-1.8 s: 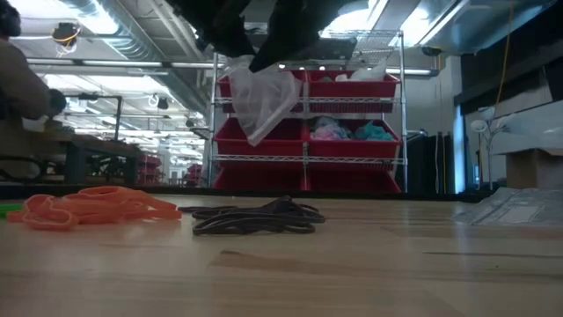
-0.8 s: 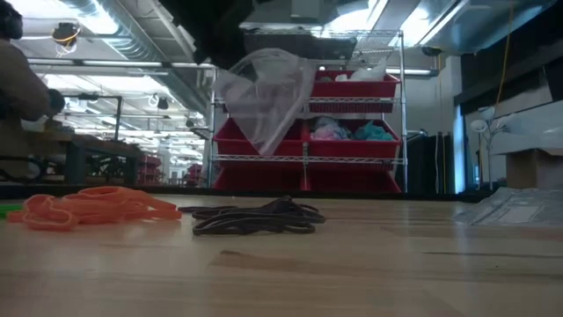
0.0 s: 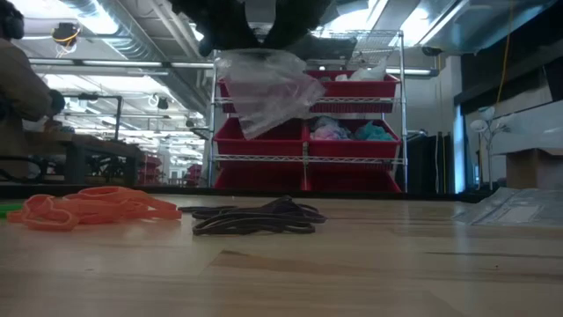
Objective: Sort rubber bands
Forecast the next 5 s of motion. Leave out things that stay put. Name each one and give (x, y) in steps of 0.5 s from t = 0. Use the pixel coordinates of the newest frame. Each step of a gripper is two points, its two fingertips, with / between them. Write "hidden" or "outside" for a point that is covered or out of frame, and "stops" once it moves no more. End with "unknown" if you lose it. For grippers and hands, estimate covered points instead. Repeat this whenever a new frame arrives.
clear plastic zip bag: (267, 89) (266, 76) (260, 77) (246, 68) (233, 67) (224, 67) (221, 68) (230, 78) (220, 114) (204, 156) (192, 189)
robot's left gripper: (264, 56)/(264, 56) (269, 42)/(269, 42) (267, 45)/(267, 45) (268, 43)/(268, 43) (256, 36)/(259, 29) (209, 37)/(211, 30) (211, 33)/(213, 25) (230, 29)/(234, 19) (251, 48)/(259, 40) (239, 58)/(247, 52) (212, 77)/(220, 73)
robot's right gripper: (259, 58)/(259, 59) (260, 70)/(260, 70) (255, 75)/(255, 75) (246, 71)/(245, 67) (243, 71)/(242, 63) (233, 60)/(231, 57) (234, 45)/(233, 54) (242, 62)/(242, 62) (243, 65)/(246, 63) (239, 78)/(241, 77) (243, 111)/(246, 110)

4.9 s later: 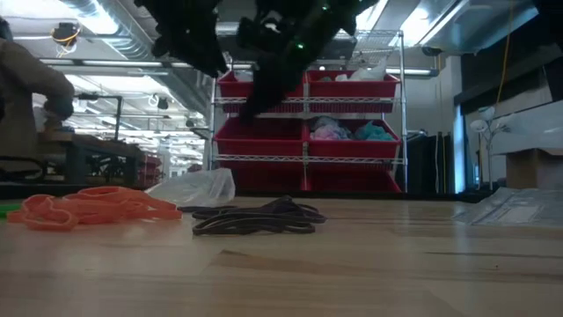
clear plastic zip bag: (192, 189) (192, 189) (192, 189) (181, 189) (176, 189) (165, 188) (164, 188) (153, 183) (138, 180) (141, 188) (141, 188)
robot's left gripper: (217, 75)/(224, 71) (207, 113)/(216, 110) (224, 150)/(234, 149) (209, 153)/(219, 152) (188, 140)/(197, 138) (185, 138)/(194, 136) (193, 154)/(203, 152) (187, 178)/(195, 181) (143, 159)/(147, 163) (164, 136)/(174, 139) (159, 154)/(171, 160)
robot's right gripper: (238, 119)/(241, 116) (273, 137)/(277, 139) (246, 171)/(254, 166) (223, 183)/(224, 163) (206, 182)/(205, 159) (201, 177)/(201, 176) (240, 175)/(240, 166) (276, 195)/(276, 187) (271, 193)/(272, 186) stops

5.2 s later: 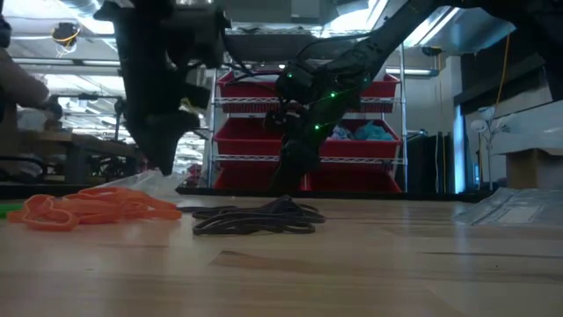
clear plastic zip bag: (141, 188) (139, 189) (141, 189) (183, 143) (207, 128) (212, 135) (206, 126) (203, 117) (202, 108) (207, 107) (192, 129)
robot's left gripper: (157, 165)/(167, 174) (149, 172)/(159, 184) (154, 180)/(154, 180) (196, 112)/(196, 112) (219, 95)/(219, 95) (222, 105)/(222, 105) (224, 102)/(224, 102) (224, 98)/(224, 98) (231, 94)/(231, 94) (236, 80)/(236, 80) (203, 98)/(203, 98)
robot's right gripper: (268, 190)/(268, 186) (267, 190)/(268, 185) (267, 190)/(268, 186) (242, 93)/(242, 101) (223, 92)/(222, 80) (222, 89)/(222, 78) (227, 106)/(225, 94) (234, 118)/(224, 98) (255, 141)/(237, 119) (243, 157)/(227, 135) (238, 163)/(225, 142)

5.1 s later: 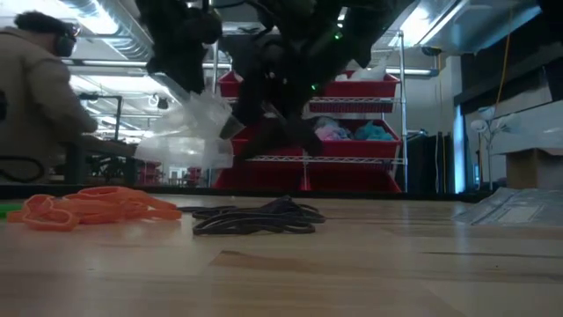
clear plastic zip bag: (187, 134) (187, 141) (196, 140) (204, 140) (212, 139) (215, 138) (219, 136) (221, 135) (232, 128) (236, 127) (237, 130)
dark rubber band: (283, 206) (283, 206) (283, 206) (283, 206) (283, 206) (283, 206) (283, 206) (286, 195) (290, 134) (282, 113) (290, 165)
pile of dark rubber bands: (258, 219) (258, 219) (258, 219) (258, 219) (258, 219) (258, 219) (258, 219) (263, 218) (268, 219) stops
robot's left gripper: (202, 101)/(202, 101) (205, 107)/(205, 107) (205, 108)/(205, 108) (206, 108)/(206, 108) (207, 108)/(207, 108) (211, 106)/(211, 106) (217, 103)/(217, 103) (217, 103)/(217, 103) (225, 99)/(225, 99) (226, 100)/(226, 100) (228, 102)/(228, 102)
robot's right gripper: (233, 159)/(221, 138) (229, 163)/(218, 144) (224, 137)/(217, 125) (254, 77)/(249, 81) (274, 88)/(268, 91) (292, 163)/(283, 166) (315, 194)/(285, 188) (300, 209)/(297, 207) (307, 78)/(307, 78) (273, 59)/(273, 59) (277, 101)/(276, 107)

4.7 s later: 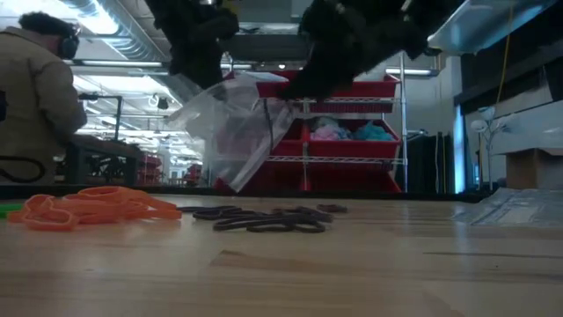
clear plastic zip bag: (234, 129) (239, 130) (231, 124) (207, 107) (212, 94) (220, 85) (214, 116) (209, 122) (212, 120) (221, 101) (230, 83)
dark rubber band: (276, 122) (299, 194) (304, 208) stops
robot's left gripper: (225, 100)/(225, 100) (230, 101)/(230, 101) (231, 100)/(231, 100) (242, 93)/(242, 93) (243, 75)/(243, 75) (242, 60)/(242, 60) (221, 86)/(221, 86) (217, 92)/(217, 92) (221, 92)/(221, 92) (231, 88)/(231, 88) (231, 88)/(231, 88)
robot's right gripper: (276, 101)/(276, 101) (264, 44)/(260, 50) (233, 84)/(231, 83) (244, 115)/(240, 106) (248, 108)/(240, 93) (247, 106)/(247, 105) (242, 108)/(242, 108) (246, 112)/(246, 112) (238, 104)/(238, 104) (241, 94)/(241, 94) (247, 46)/(247, 46)

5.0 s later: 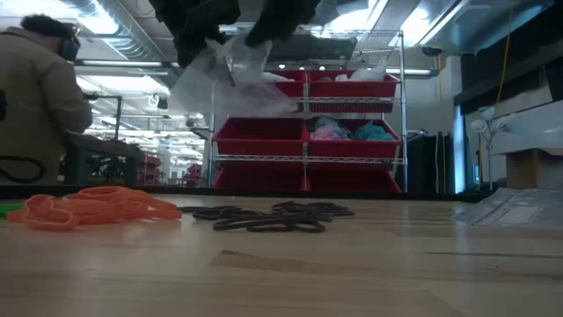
clear plastic zip bag: (230, 83) (227, 98) (224, 114) (225, 124) (233, 127) (241, 129) (254, 128) (267, 127) (264, 121) (272, 121) (276, 102)
robot's left gripper: (231, 88)/(231, 88) (232, 87)/(232, 87) (228, 81)/(230, 78) (245, 46)/(246, 35) (239, 74)/(241, 65) (223, 117)/(225, 112) (246, 115)/(244, 106) (268, 115)/(267, 108) (253, 115)/(254, 108) (261, 115)/(261, 109) (261, 120)/(264, 108)
robot's right gripper: (247, 46)/(247, 46) (238, 89)/(238, 89) (237, 97)/(237, 97) (240, 104)/(240, 104) (236, 99)/(236, 99) (235, 98)/(235, 98) (236, 106)/(236, 106) (235, 101)/(235, 101) (229, 90)/(229, 90) stops

